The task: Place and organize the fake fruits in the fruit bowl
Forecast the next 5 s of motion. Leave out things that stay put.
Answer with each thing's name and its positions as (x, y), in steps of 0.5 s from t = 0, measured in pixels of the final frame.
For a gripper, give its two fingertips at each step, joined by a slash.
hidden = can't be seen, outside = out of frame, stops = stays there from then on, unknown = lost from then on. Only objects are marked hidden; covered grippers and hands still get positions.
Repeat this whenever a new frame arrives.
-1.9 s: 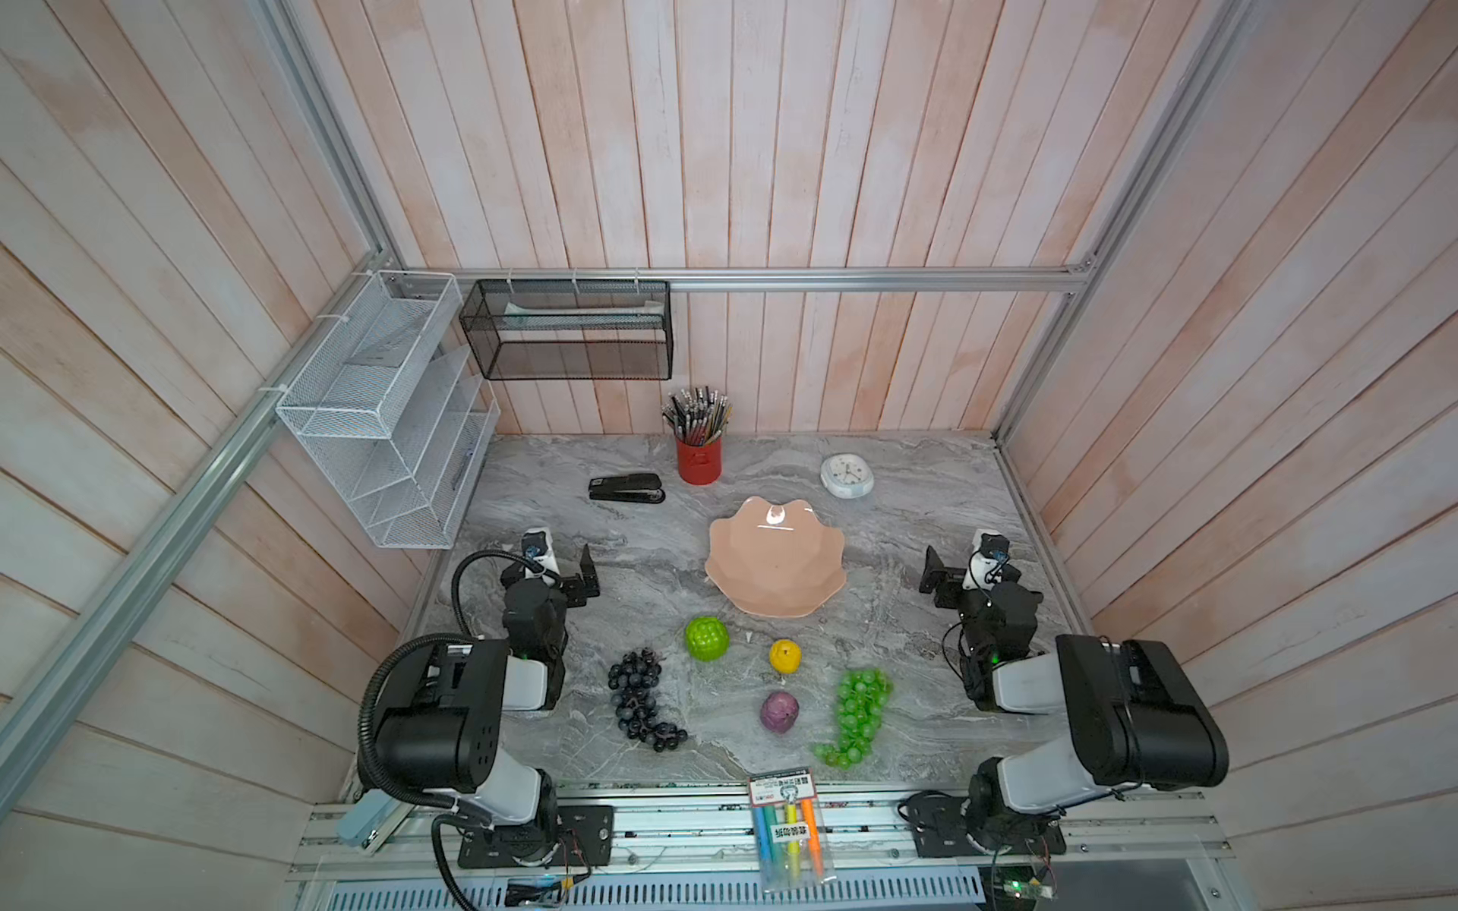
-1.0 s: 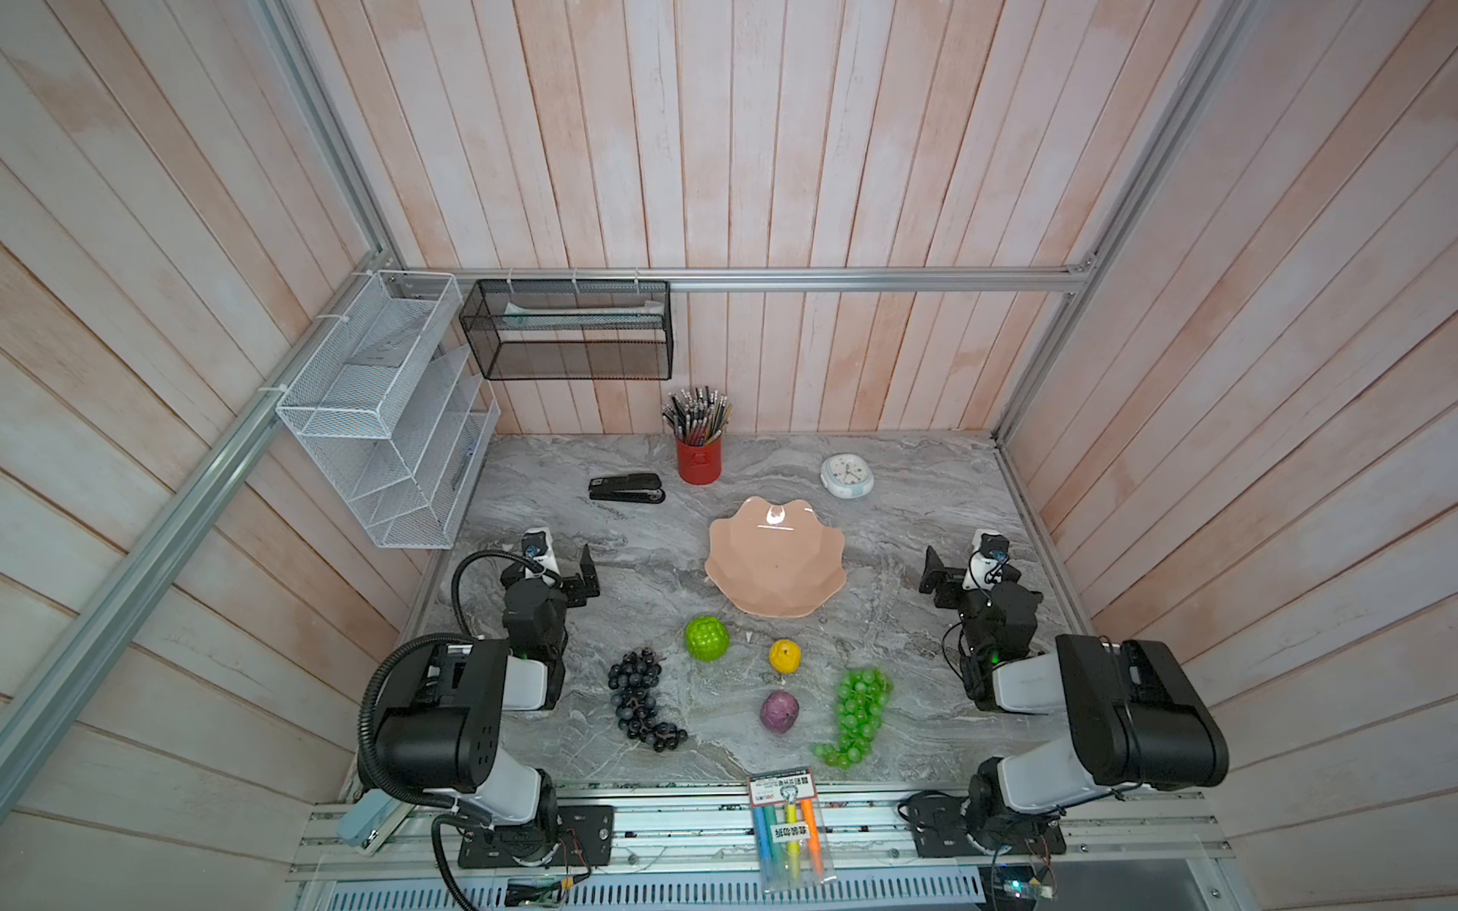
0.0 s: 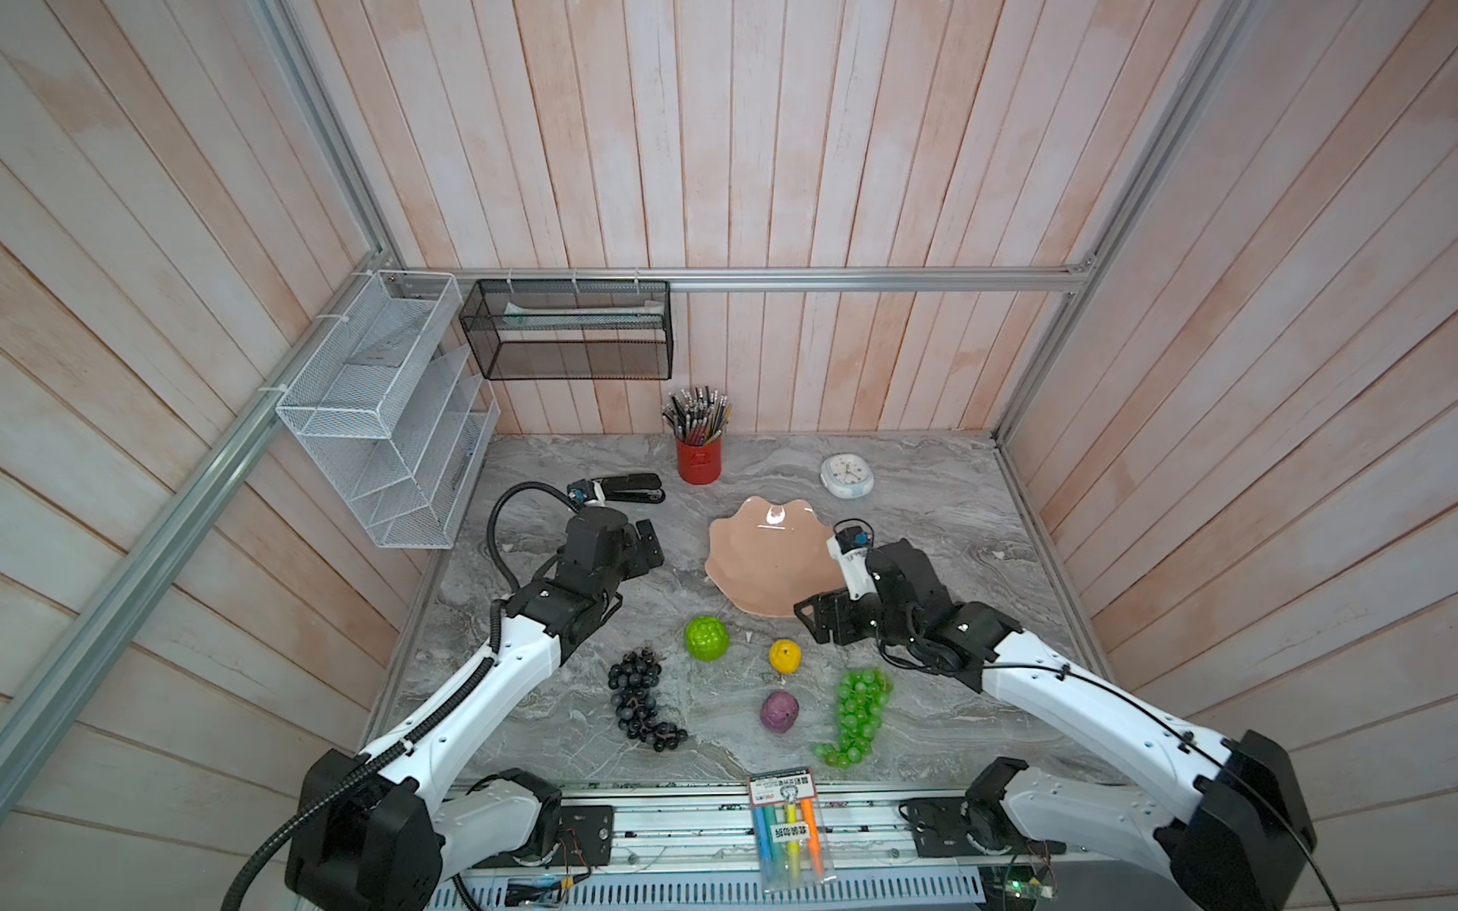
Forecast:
yellow pear: (784, 656) hidden hidden (786, 631) hidden hidden hidden hidden (774, 544) stops
left gripper: (601, 517)/(652, 522) (604, 524)/(654, 531) (604, 528)/(654, 535) (604, 528)/(654, 537) (600, 532)/(652, 543) (595, 533)/(647, 544) (601, 531)/(652, 540) (641, 546)/(669, 571) (673, 571)/(692, 603) (685, 621)/(731, 633) (684, 631)/(731, 640)
right gripper: (795, 610)/(831, 592) (768, 665)/(793, 645) (774, 665)/(793, 645) (777, 641)/(795, 623) (767, 547)/(791, 534) (759, 537)/(784, 526) (759, 549)/(784, 537) (756, 540)/(785, 527) (761, 533)/(791, 518) (789, 535)/(810, 515) (788, 533)/(809, 512)

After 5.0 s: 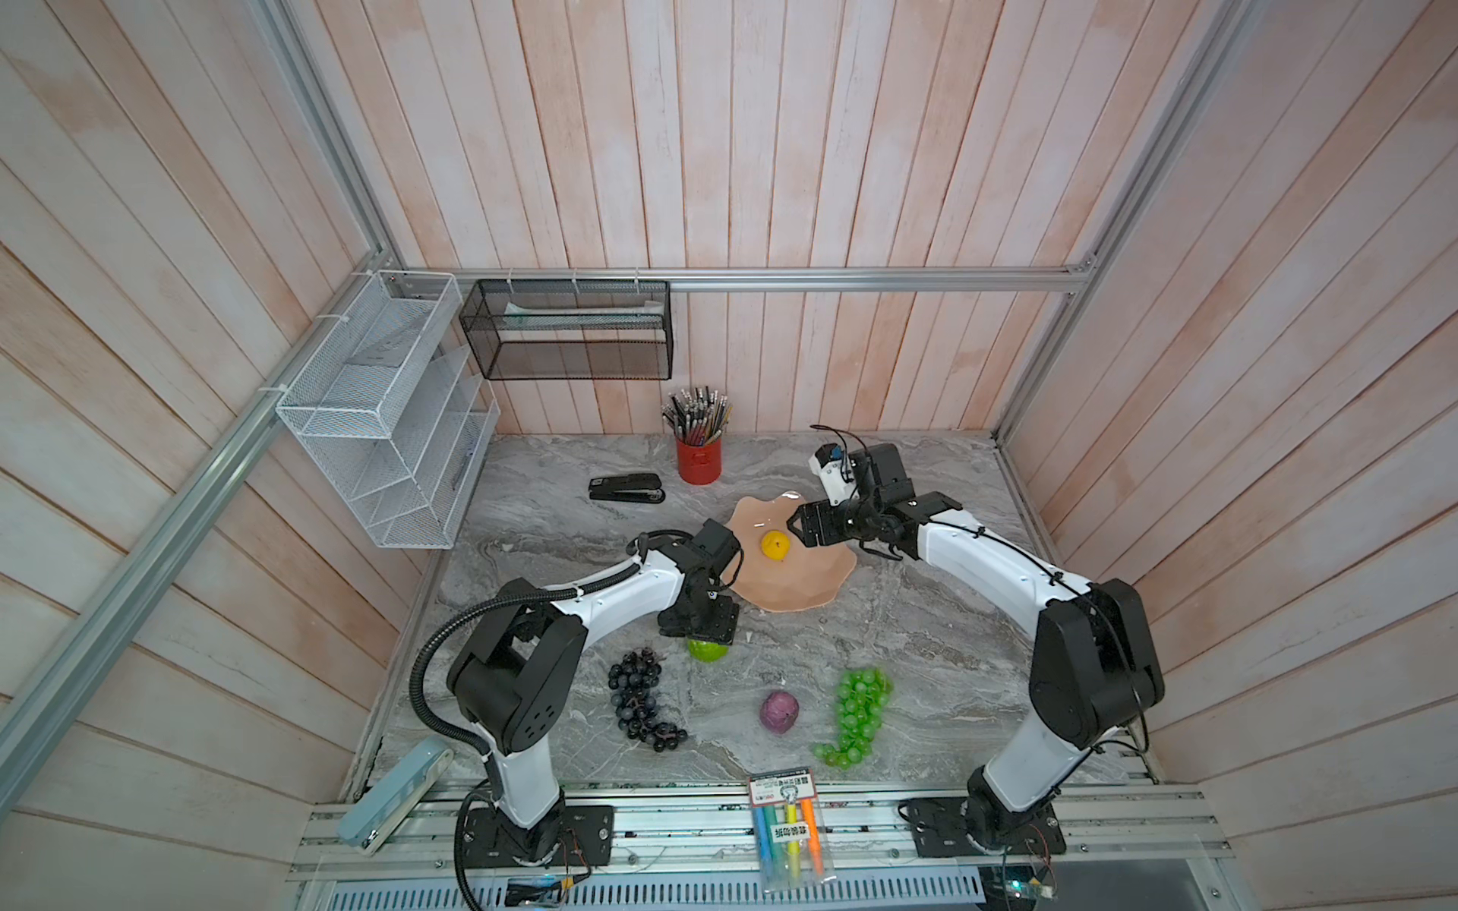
round green fruit: (706, 638) (704, 635) (731, 565) (750, 532) (752, 541) stops
left gripper: (684, 631)/(731, 640) (681, 629)/(724, 633) (718, 549)/(750, 560) (735, 524)/(768, 531) (736, 534)/(770, 543) (748, 537)/(782, 548) (748, 526)/(774, 547) (710, 563)/(737, 586) (692, 571)/(725, 590) (690, 574)/(724, 592) (658, 585)/(703, 599)
right gripper: (788, 533)/(809, 512) (797, 531)/(818, 510) (804, 508)/(829, 492) (822, 546)/(845, 527) (829, 560)/(852, 542) (829, 560)/(852, 542) (808, 578)/(830, 560) (769, 691)/(799, 669) (765, 722)/(795, 699) (768, 714)/(795, 693) (761, 594)/(789, 578)

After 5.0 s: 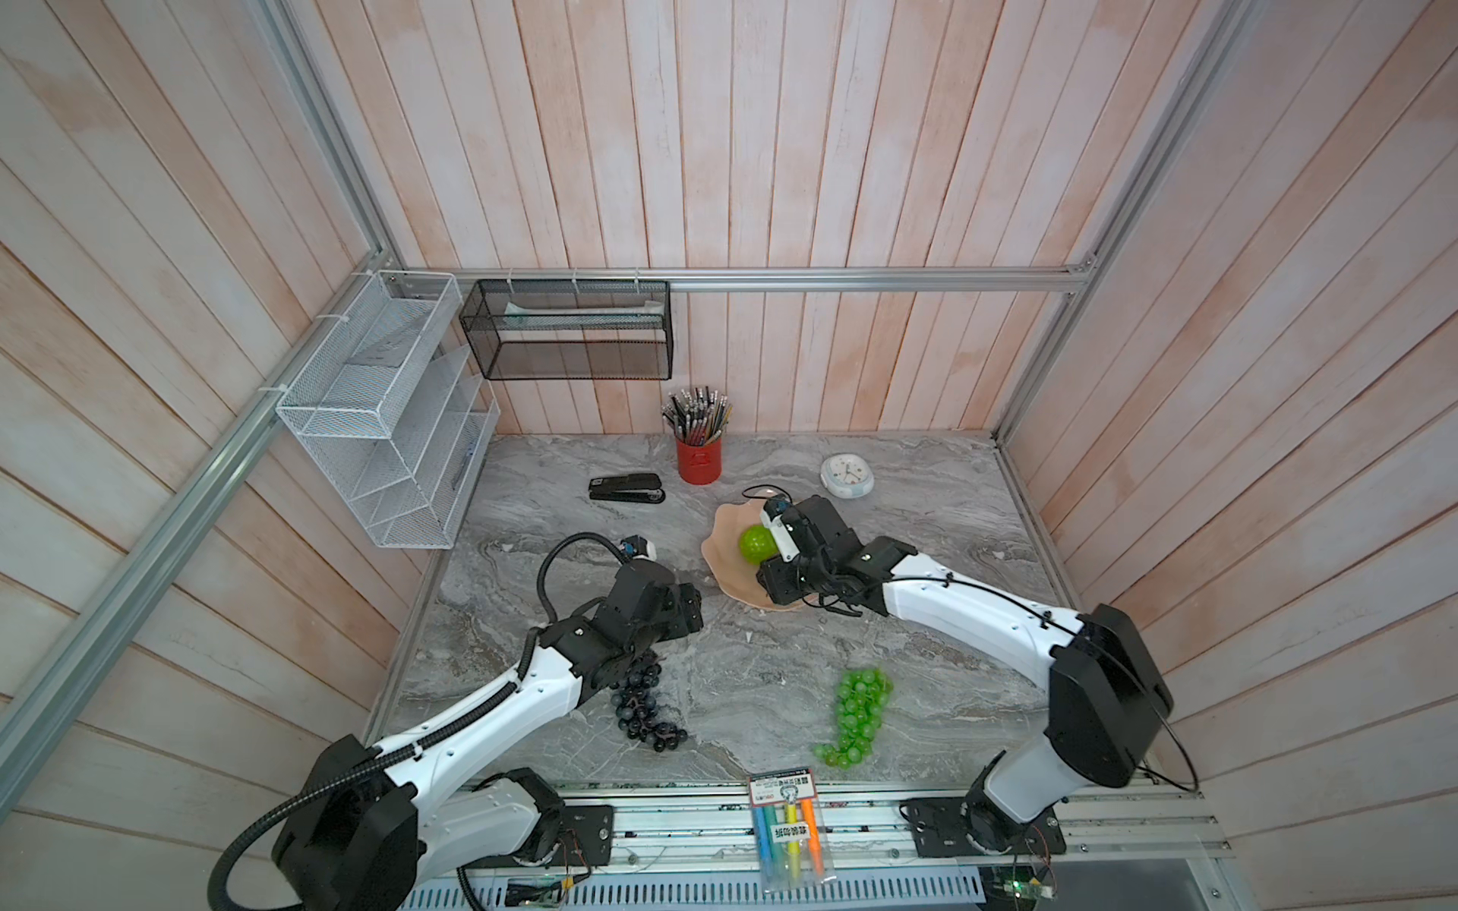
green grape bunch: (857, 715) (857, 715) (857, 715) (857, 715) (857, 715) (857, 715) (857, 715) (857, 715) (857, 715) (860, 700) (840, 629)
right gripper: (761, 585)/(788, 569) (747, 581)/(774, 565) (750, 583)/(777, 569) (745, 569)/(779, 553) (816, 613)/(852, 597) (844, 641)/(874, 627) (857, 660)/(880, 648) (863, 666)/(877, 658) (868, 672)/(875, 667) (868, 647)/(875, 643) (843, 576)/(849, 571)

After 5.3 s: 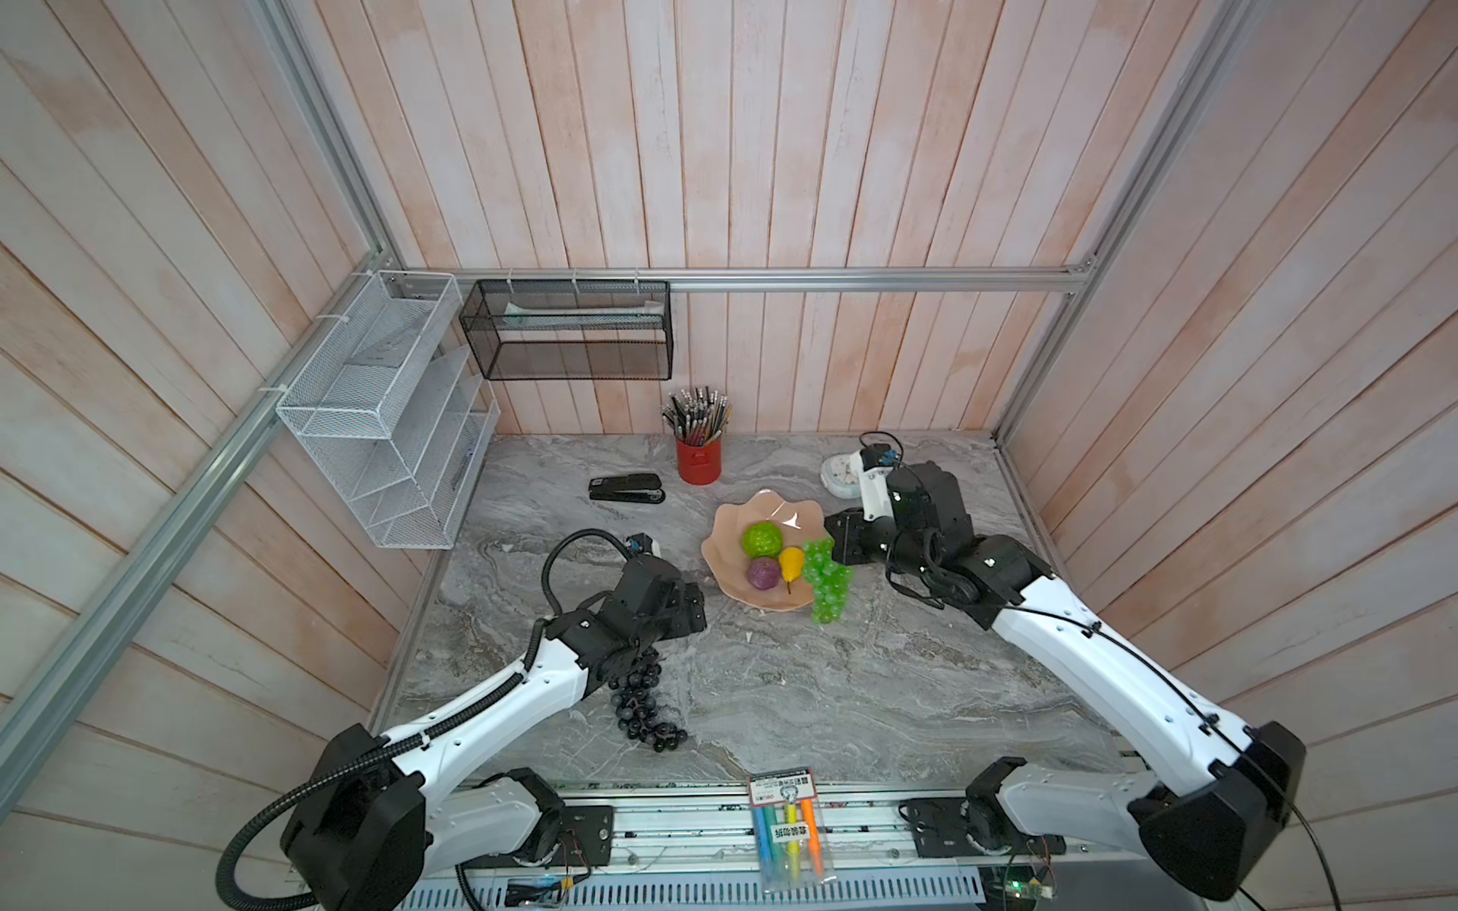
green grape bunch: (825, 578) (775, 564) (764, 569) (784, 574) stops
left gripper: (658, 583)/(704, 597) (656, 584)/(701, 597) (654, 585)/(699, 597) (654, 586)/(699, 598) (654, 588)/(699, 599) (651, 596)/(695, 610) (643, 610)/(686, 625) (622, 627)/(664, 638) (615, 642)/(655, 645) (626, 652)/(652, 654) (630, 657)/(643, 657)
right gripper: (825, 526)/(829, 522) (771, 523)/(775, 519) (761, 532)/(765, 527) (790, 534)/(794, 529) (810, 530)/(814, 526) (804, 527)/(816, 518) (803, 511)/(824, 500) (792, 526)/(820, 512) (777, 560)/(806, 544) stops

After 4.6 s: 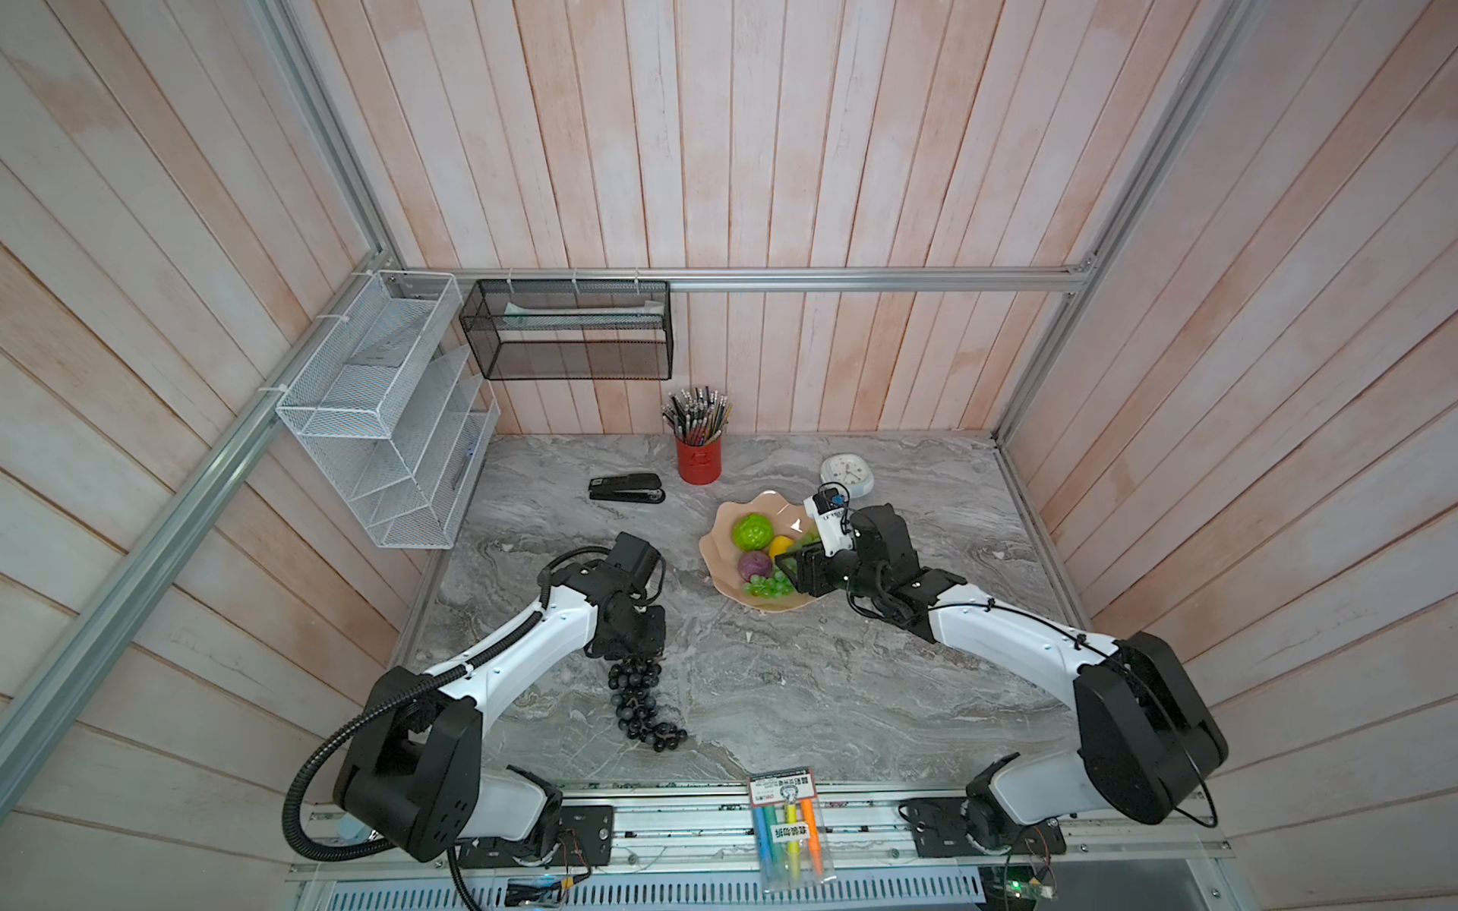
black grape bunch: (640, 699) (640, 699) (640, 699) (670, 656) (740, 583) (769, 570) (795, 545) (800, 554) (785, 563) (768, 569) (743, 565)
left gripper: (629, 654)/(649, 656) (631, 658)/(641, 658) (638, 647)/(647, 647) (665, 610)/(672, 615) (736, 526)/(740, 533) (776, 515)/(780, 520) (800, 496)/(805, 501) (808, 503)/(812, 507) (785, 511)/(789, 515) (754, 517)/(759, 522) (729, 512)/(734, 517)
right gripper: (774, 563)/(806, 547) (774, 563)/(806, 547) (774, 563)/(806, 547) (779, 558)/(809, 542) (786, 547)/(818, 533) (822, 548)/(856, 539) (835, 551)/(871, 543) (840, 551)/(878, 544) (820, 549)/(855, 540) (795, 547)/(825, 535) (768, 572)/(793, 553)

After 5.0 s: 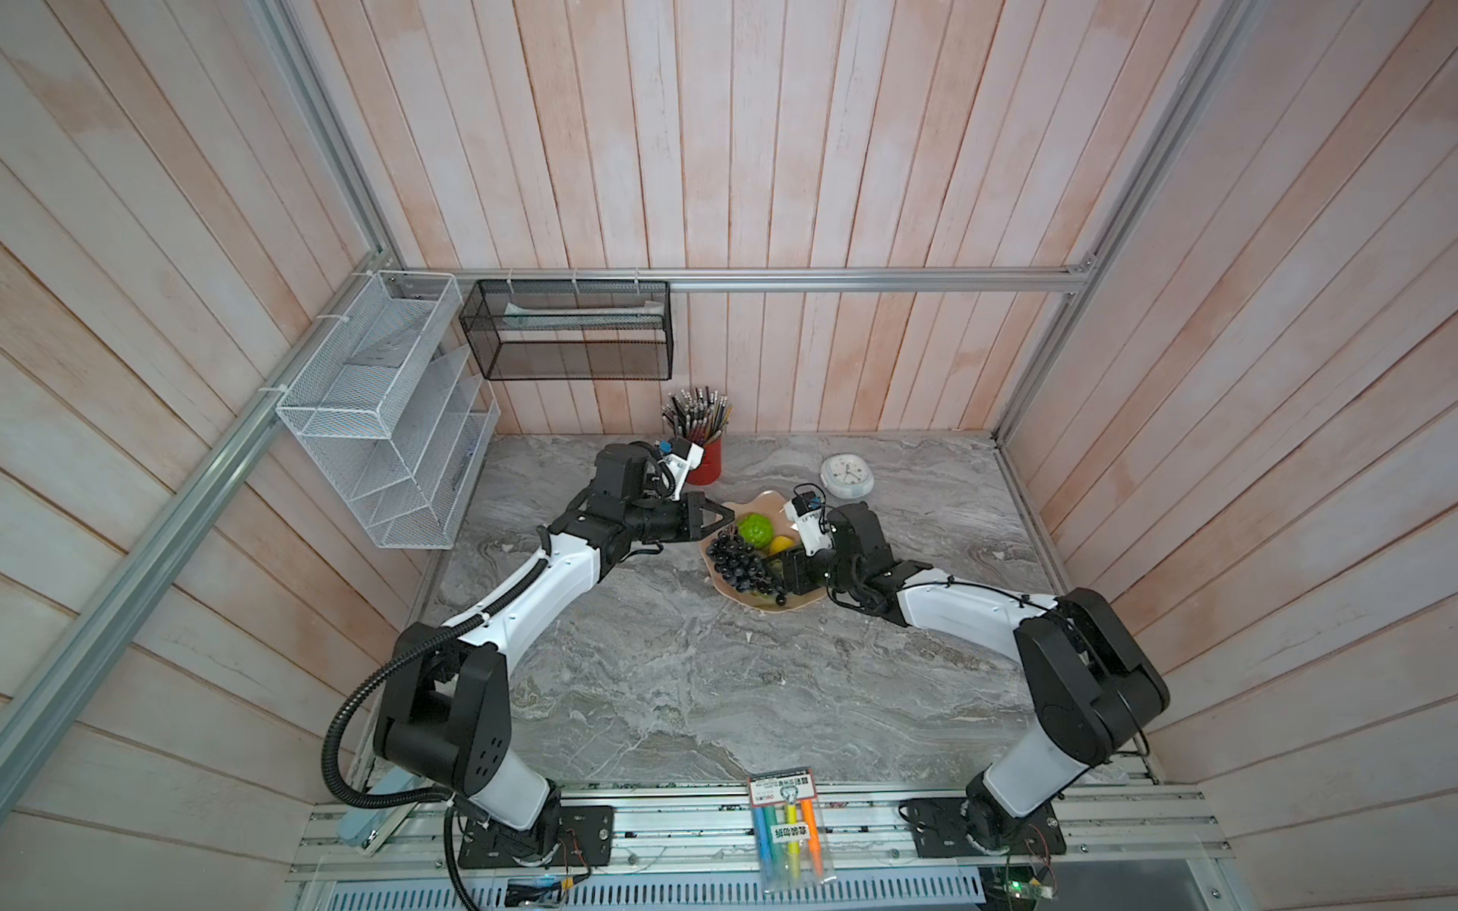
left gripper: (729, 512)/(734, 517) (731, 501)/(736, 506) (738, 501)/(743, 506) (740, 491)/(750, 501) (715, 483)/(734, 498) (702, 503)/(716, 526) (708, 516)/(718, 539) (712, 499)/(727, 520) (645, 517)/(673, 521) (549, 549)/(609, 549) (528, 549)/(591, 547)
right gripper: (768, 572)/(793, 553) (754, 581)/(781, 563) (752, 577)/(780, 561) (763, 562)/(793, 548) (777, 557)/(808, 542) (781, 564)/(811, 548) (785, 574)/(813, 558) (788, 573)/(817, 557) (858, 526)/(900, 525) (932, 523)/(991, 530) (932, 545)/(993, 548)

